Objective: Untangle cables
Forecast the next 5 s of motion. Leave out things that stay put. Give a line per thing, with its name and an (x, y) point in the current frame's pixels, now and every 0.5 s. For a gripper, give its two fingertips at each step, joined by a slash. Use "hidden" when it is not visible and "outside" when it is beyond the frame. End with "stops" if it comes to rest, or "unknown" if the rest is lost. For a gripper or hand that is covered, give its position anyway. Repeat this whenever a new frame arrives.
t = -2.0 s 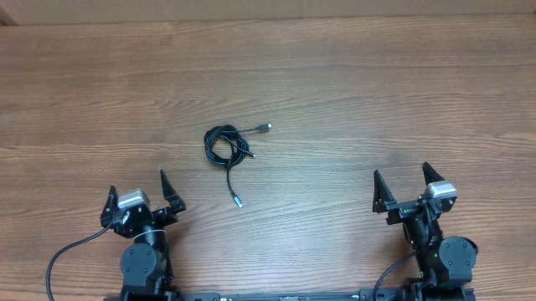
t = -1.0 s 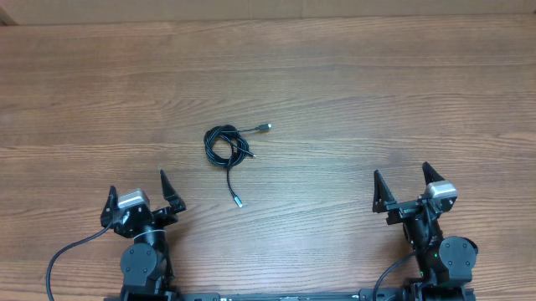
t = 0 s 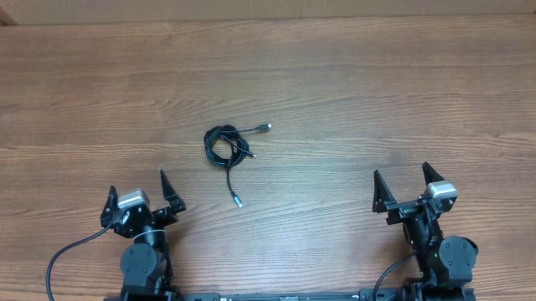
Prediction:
robot's left gripper: (116, 187)/(161, 172) (116, 187)/(161, 172) (116, 187)/(161, 172) (116, 187)/(161, 172) (116, 187)/(160, 172) (134, 175)/(180, 171) (128, 156)/(184, 163) (175, 142)/(219, 146) (219, 152)/(220, 152) (224, 163)/(236, 160) (197, 146)/(216, 143)
robot's right gripper: (379, 172)/(422, 164) (379, 172)/(422, 164) (379, 172)/(422, 164) (379, 172)/(422, 164) (379, 172)/(422, 164) (377, 176)/(418, 170) (392, 177)/(438, 168) (362, 147)/(396, 156) (358, 152)/(358, 152) (334, 147)/(345, 152) (302, 166)/(314, 172)

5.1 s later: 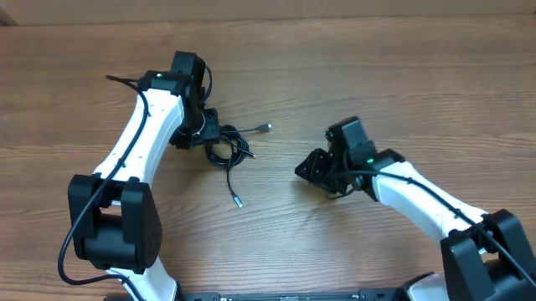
coiled black cables: (229, 149) (229, 150) (231, 153) (234, 153) (237, 155) (241, 158) (245, 161) (250, 164) (258, 165) (260, 162) (260, 161)
robot's left gripper: (196, 144)/(214, 140) (199, 145)/(214, 142) (211, 152)/(215, 151) (223, 164)/(224, 164) (205, 138)/(223, 134) (206, 147)/(216, 145) (215, 146)/(217, 145) (226, 159)/(227, 159) (237, 158)/(239, 158) stops
robot's right gripper: (297, 172)/(309, 178) (292, 174)/(304, 179) (292, 174)/(304, 179) (293, 175)/(301, 179) (291, 175)/(302, 180) (291, 174)/(302, 179) (291, 174)/(302, 179) (286, 178)/(298, 184) (260, 207)/(275, 210) (260, 203)/(277, 207) (246, 202)/(261, 205)

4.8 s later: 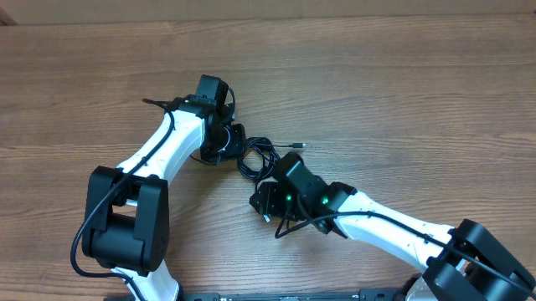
robot's right gripper: (253, 202)/(270, 206) (248, 201)/(260, 204) (254, 196)/(261, 197) (257, 195)/(259, 196) (257, 196)/(257, 196) (255, 180)/(255, 180) (253, 189)/(262, 191) (252, 199)/(264, 200) (252, 198)/(259, 198) (252, 196)/(257, 196) (254, 197)/(254, 197)

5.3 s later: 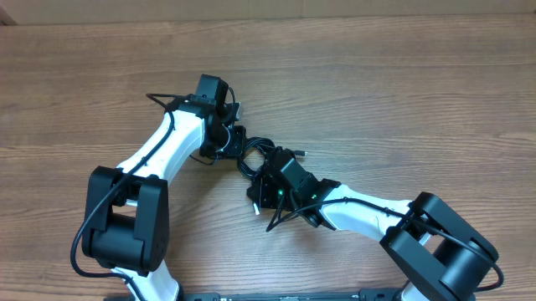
robot's right gripper: (250, 193)/(256, 193) (249, 197)/(249, 197) (258, 173)/(259, 173) (254, 189)/(260, 191) (256, 204)/(256, 204) (247, 196)/(258, 199) (250, 196)/(252, 197) (248, 193)/(256, 194) (252, 190)/(253, 191) (267, 170)/(267, 170) (263, 188)/(265, 189)

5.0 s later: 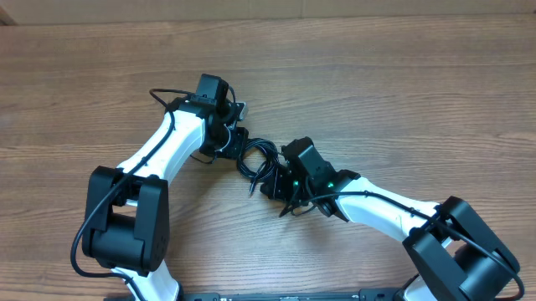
robot's right gripper: (264, 190)/(265, 191) (262, 209)/(262, 209) (262, 195)/(262, 195) (264, 198)/(264, 198) (261, 199)/(261, 199) (260, 195)/(260, 195) (257, 199)/(257, 199) (261, 177)/(261, 177) (263, 201)/(263, 201) (258, 189)/(258, 189) (264, 201)/(264, 201)

